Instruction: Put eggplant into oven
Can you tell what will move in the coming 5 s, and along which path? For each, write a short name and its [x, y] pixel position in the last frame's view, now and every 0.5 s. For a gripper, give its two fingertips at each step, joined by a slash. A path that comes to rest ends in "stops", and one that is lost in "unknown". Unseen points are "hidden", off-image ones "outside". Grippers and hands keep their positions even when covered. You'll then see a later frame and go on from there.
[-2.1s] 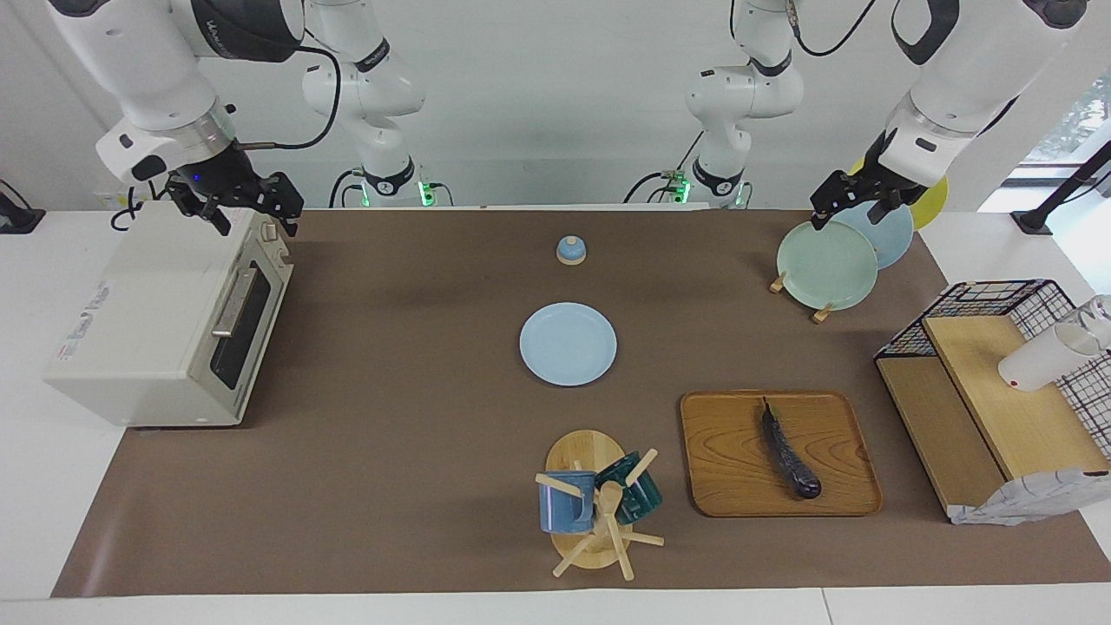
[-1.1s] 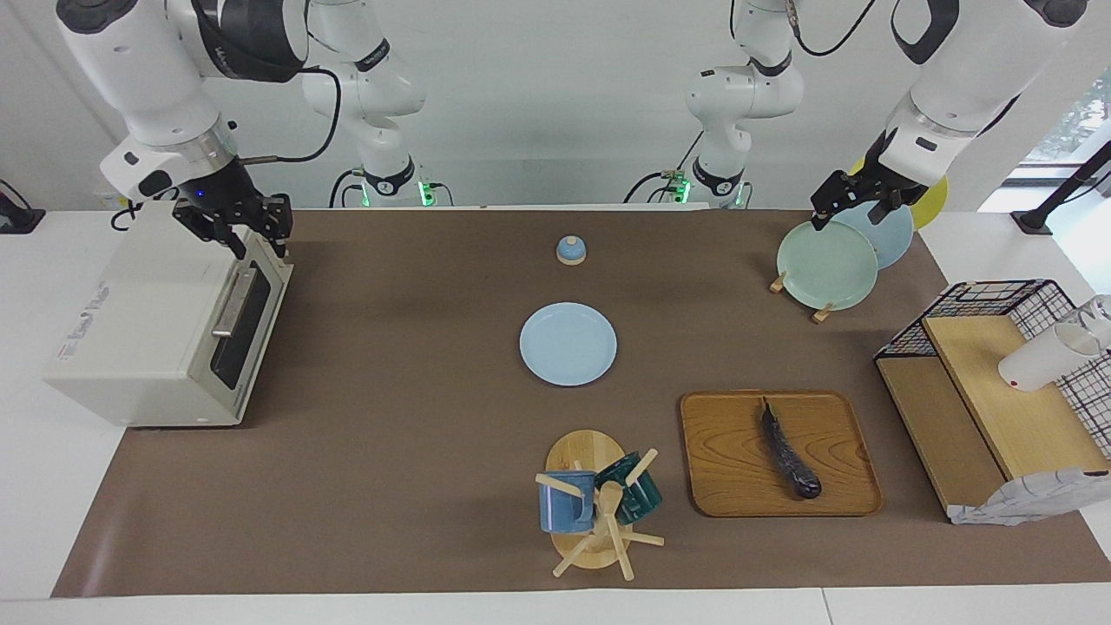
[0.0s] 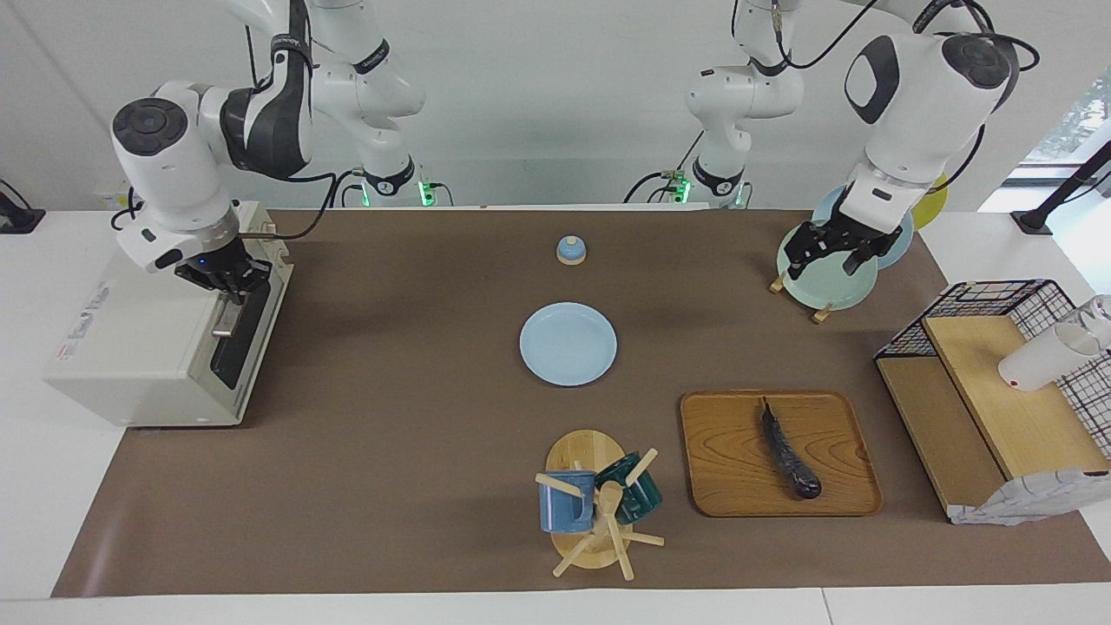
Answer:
dark purple eggplant: [790, 455] [790, 455] [790, 455] [790, 455] [784, 450] [738, 386] [606, 334] [583, 342] [569, 344] stops
oven door with glass window: [248, 325] [256, 332] [280, 343] [299, 352] stops
robot's left gripper: [785, 307]/[834, 302] [761, 388]/[807, 382] [754, 434]/[799, 429] [754, 439]/[790, 435] [765, 436]/[778, 435] [714, 364]/[726, 362] [584, 321]/[596, 319] [559, 331]/[580, 327] [613, 333]/[658, 324] [740, 355]/[786, 346] [775, 344]/[822, 337]
robot's right gripper: [239, 301]/[240, 301] [277, 311]/[278, 311] [327, 334]/[328, 334] [353, 363]/[353, 363] [402, 353]/[405, 353] [389, 328]/[413, 328] [385, 327]/[415, 327] [384, 327]/[414, 327] [385, 327]/[415, 327] [505, 307]/[532, 306] [618, 332]/[635, 331]

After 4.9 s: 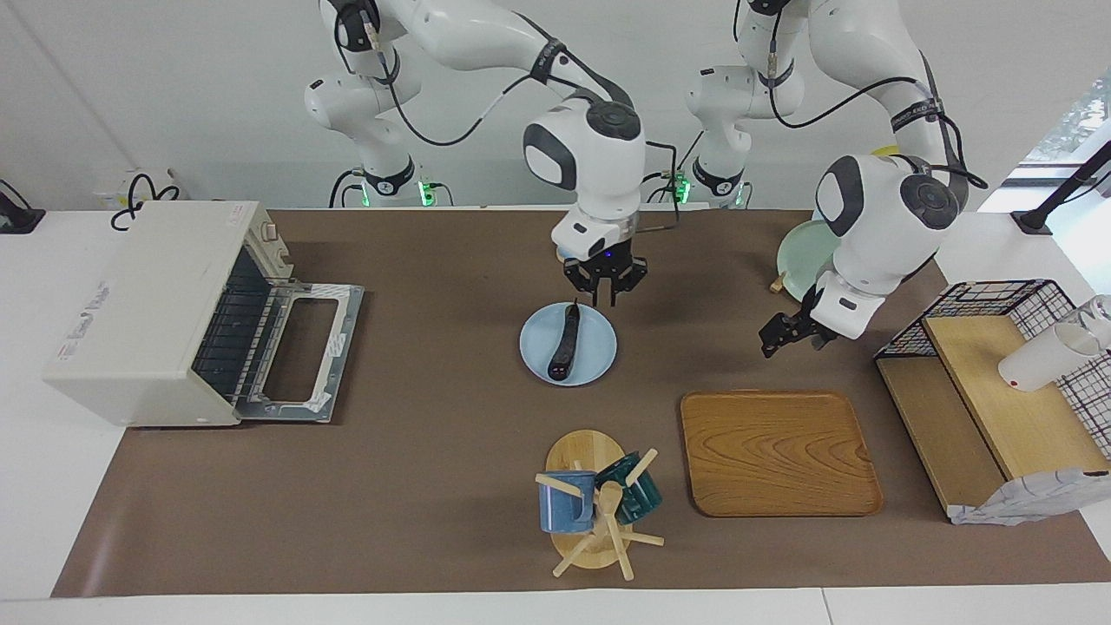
dark purple eggplant: [564, 344] [564, 344] [563, 342] [540, 336] [457, 326] [282, 327] [223, 341] [220, 341] [235, 341] [242, 336] [244, 337]
light blue plate: [568, 344] [567, 344] [565, 342] [545, 336] [461, 323] [291, 320] [235, 335] [233, 337] [248, 339] stops
robot's left gripper: [772, 350]/[818, 343] [807, 295]/[860, 286] [813, 245]/[867, 239] [810, 261]/[862, 256] [820, 234]/[875, 231] [822, 234]/[877, 231] stops
robot's right gripper: [613, 321]/[629, 321] [617, 338]/[635, 338] [605, 341]/[620, 341] [584, 333]/[586, 334] [451, 320]/[452, 320] [317, 305]/[319, 305] [288, 327]/[289, 327] [277, 327]/[290, 327] [302, 314]/[311, 314] [365, 337]/[366, 337] [363, 349]/[364, 349]

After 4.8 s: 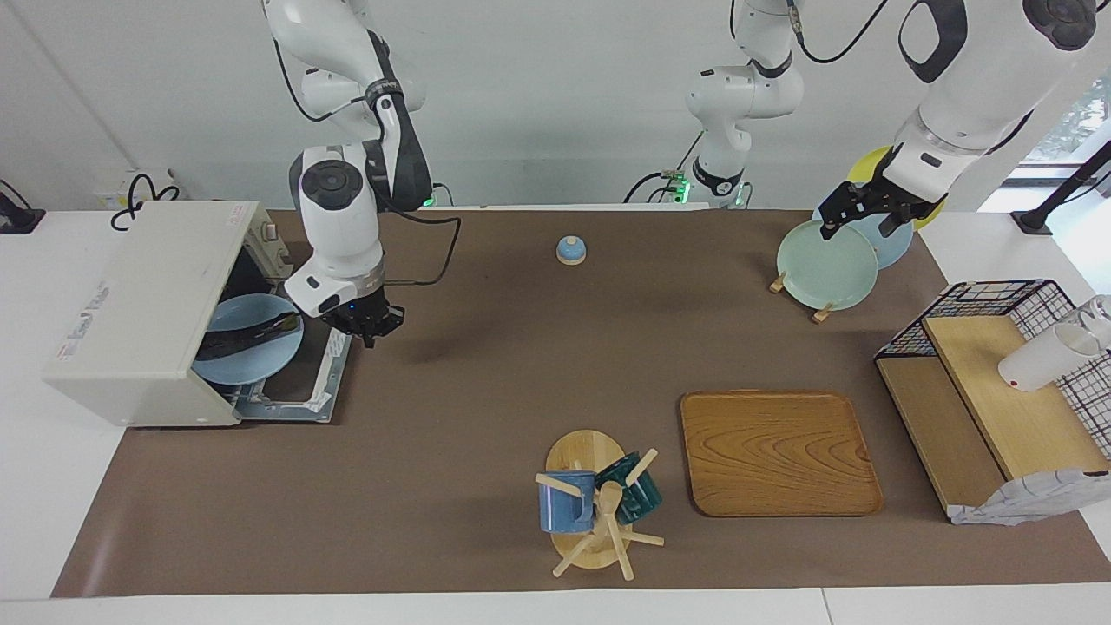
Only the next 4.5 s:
dark purple eggplant: [245, 337] [243, 338] [241, 339] [237, 338] [220, 333] hidden hidden hidden hidden hidden
light blue plate: [248, 339] [247, 339] [247, 339] [242, 338] [224, 333] [205, 335] stops
oven door with glass window: [299, 352] [299, 352] [299, 352] [294, 350] [274, 339] [253, 330] stops
robot's right gripper: [368, 347]/[369, 347] [368, 352]/[368, 352] [353, 355]/[353, 355] [349, 353]/[350, 353] [290, 327]/[291, 327] [243, 311]/[244, 311] [229, 273]/[236, 273] [213, 240]/[258, 236] [209, 245]/[271, 241] [202, 245]/[265, 243]

